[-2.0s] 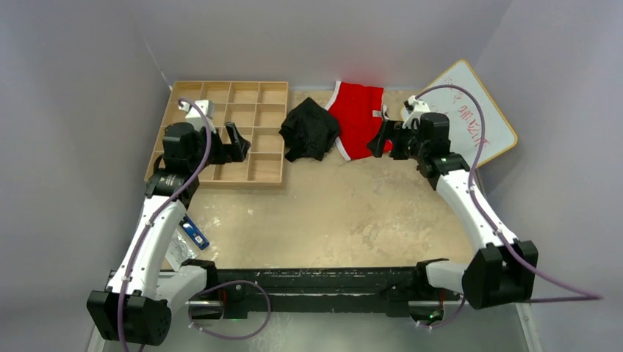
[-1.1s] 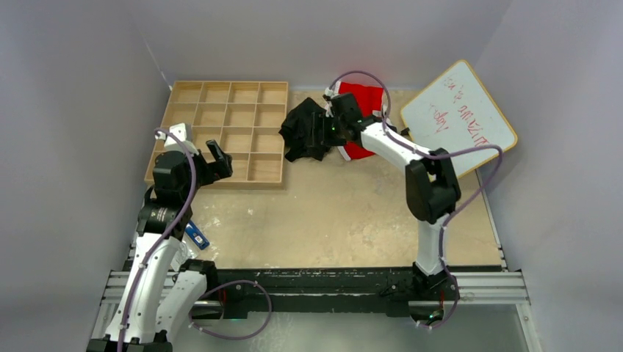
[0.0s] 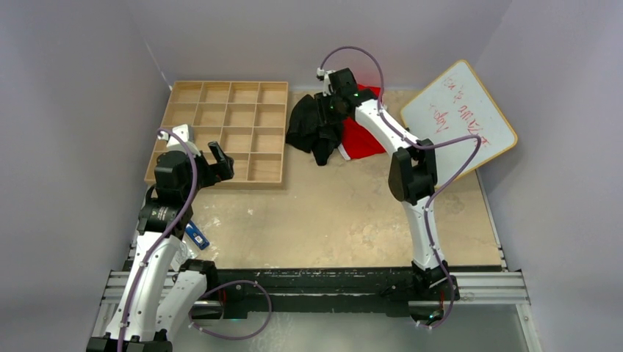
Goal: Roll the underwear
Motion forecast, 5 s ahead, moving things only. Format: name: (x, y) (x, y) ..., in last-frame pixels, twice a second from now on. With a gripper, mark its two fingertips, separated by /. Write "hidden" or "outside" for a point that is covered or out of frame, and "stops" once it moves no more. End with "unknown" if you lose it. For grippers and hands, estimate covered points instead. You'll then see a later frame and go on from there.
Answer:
black pinstriped underwear: (315, 127) (315, 127) (316, 127) (320, 137) (330, 167) (330, 209) (326, 241) (326, 241) (326, 232) (330, 205) (319, 185)
robot's left gripper: (202, 166)/(232, 159) (203, 166)/(233, 159) (203, 167)/(233, 160) (202, 169)/(232, 161) (202, 169)/(232, 161) (226, 172)/(252, 166) (282, 191)/(305, 195) (305, 199)/(323, 205) (320, 202)/(321, 202) (303, 157)/(304, 158) (297, 164)/(299, 164)
robot's right gripper: (319, 123)/(329, 120) (317, 125)/(329, 121) (324, 121)/(325, 121) (324, 89)/(324, 89) (337, 102)/(337, 102) (328, 255)/(341, 240) (354, 231)/(379, 233) (357, 235)/(372, 240) (358, 224)/(359, 225) (367, 176)/(370, 175) (347, 182)/(349, 182)

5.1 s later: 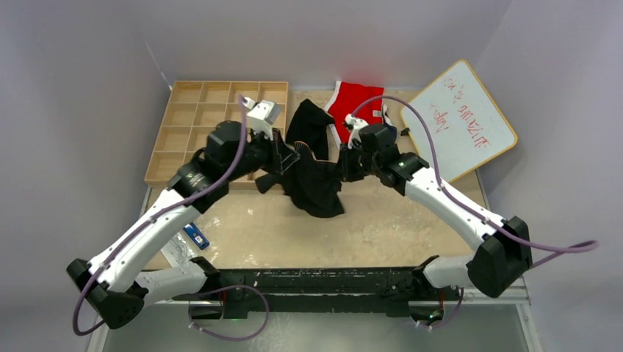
black pinstriped underwear: (311, 182) (313, 219) (317, 236) (320, 237) (320, 237) (320, 237) (320, 237) (319, 234) (330, 209) (337, 183) (340, 190)
robot's left gripper: (299, 155)/(301, 155) (325, 181)/(326, 182) (357, 213)/(372, 219) (317, 183)/(338, 192) (317, 186)/(335, 200) (321, 182)/(334, 198) (326, 188)/(331, 195) (319, 194)/(320, 195) (305, 161)/(307, 161) (288, 163)/(290, 164) (303, 178)/(304, 178)
robot's right gripper: (333, 174)/(335, 173) (338, 174)/(352, 174) (387, 171)/(416, 179) (369, 214)/(392, 224) (367, 237)/(389, 249) (368, 250)/(389, 262) (369, 253)/(378, 260) (373, 238)/(373, 238) (381, 192)/(381, 192) (394, 172)/(394, 172) (376, 186)/(376, 186)

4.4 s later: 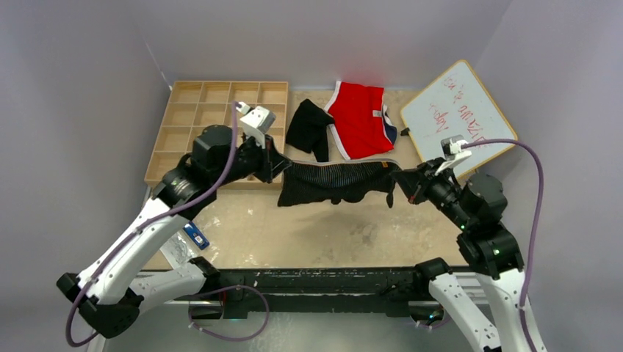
black pinstriped underwear: (337, 182) (340, 189) (342, 196) (344, 200) (341, 196) (338, 228) (337, 216) (335, 211) stops
robot's left gripper: (291, 161)/(292, 161) (299, 176)/(301, 176) (305, 174)/(307, 174) (308, 163)/(310, 163) (296, 171)/(297, 172) (308, 180)/(310, 180) (302, 176)/(303, 177) (288, 162)/(308, 169) (296, 191)/(312, 196) (300, 204)/(314, 209) (299, 208)/(311, 212)
robot's right gripper: (394, 170)/(394, 170) (378, 179)/(378, 179) (383, 176)/(383, 176) (387, 162)/(387, 162) (398, 169)/(398, 169) (388, 190)/(388, 190) (385, 188)/(385, 188) (381, 163)/(399, 162) (368, 201)/(379, 202) (370, 219)/(378, 219) (371, 228)/(376, 227)

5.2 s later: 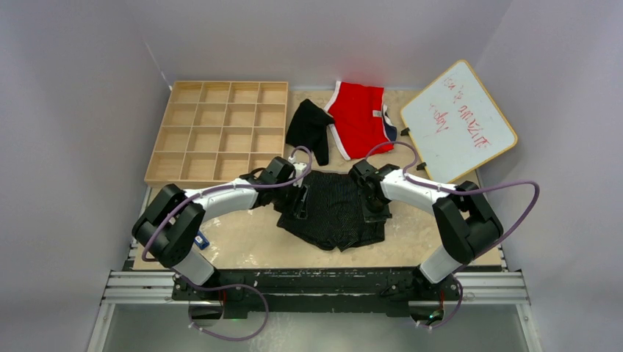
robot's left gripper: (296, 213)/(307, 216) (293, 213)/(302, 216) (292, 214)/(301, 216) (288, 213)/(302, 217) (274, 218)/(294, 219) (264, 217)/(284, 215) (272, 222)/(287, 219) (276, 221)/(286, 220) (278, 222)/(280, 222) stops
robot's right gripper: (375, 227)/(376, 227) (386, 224)/(386, 224) (397, 220)/(401, 221) (376, 183)/(379, 184) (372, 173)/(376, 174) (349, 154)/(366, 154) (339, 166)/(356, 165) (337, 162)/(353, 161) (320, 168)/(330, 166) (293, 170)/(303, 169) (285, 171)/(294, 170)

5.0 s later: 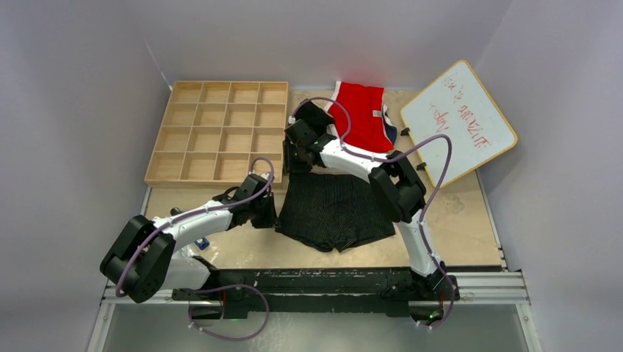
black pinstriped underwear: (336, 210) (336, 210) (335, 209) (334, 209) (334, 206) (342, 203) (349, 203) (352, 203) stops
robot's left gripper: (279, 225)/(280, 224) (279, 225)/(280, 225) (279, 225)/(281, 225) (278, 226)/(279, 225) (281, 214)/(282, 214) (313, 206)/(314, 206) (348, 210)/(350, 210) (364, 212)/(365, 213) (373, 213)/(374, 213) (379, 216)/(380, 217) (381, 222)/(390, 224)
robot's right gripper: (285, 171)/(294, 171) (286, 172)/(294, 172) (291, 170)/(294, 170) (290, 172)/(290, 172) (298, 157)/(298, 157) (323, 159)/(323, 159) (354, 154)/(354, 154) (369, 164)/(369, 164) (375, 166)/(375, 166) (380, 168)/(380, 168) (384, 163)/(392, 165)

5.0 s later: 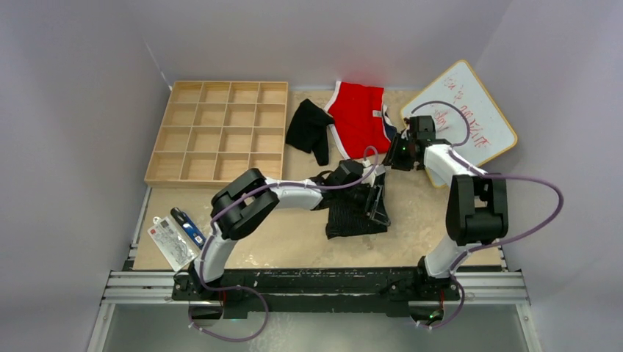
black pinstriped underwear: (356, 204) (355, 205) (354, 206) (352, 206) (351, 207) (350, 208) (349, 209) (347, 209) stops
robot's left gripper: (381, 222)/(390, 223) (340, 209)/(356, 213) (316, 228)/(334, 232) (302, 213)/(321, 217) (296, 207)/(315, 213) (316, 212)/(321, 213) (314, 228)/(317, 229) (309, 229)/(313, 230) stops
robot's right gripper: (384, 163)/(392, 166) (379, 177)/(394, 184) (373, 199)/(388, 206) (368, 214)/(375, 217) (361, 221)/(378, 229) (367, 190)/(375, 192) (373, 192)/(381, 195) (378, 187)/(389, 191) (379, 187)/(382, 188) (377, 185)/(386, 189) (378, 191)/(381, 192)

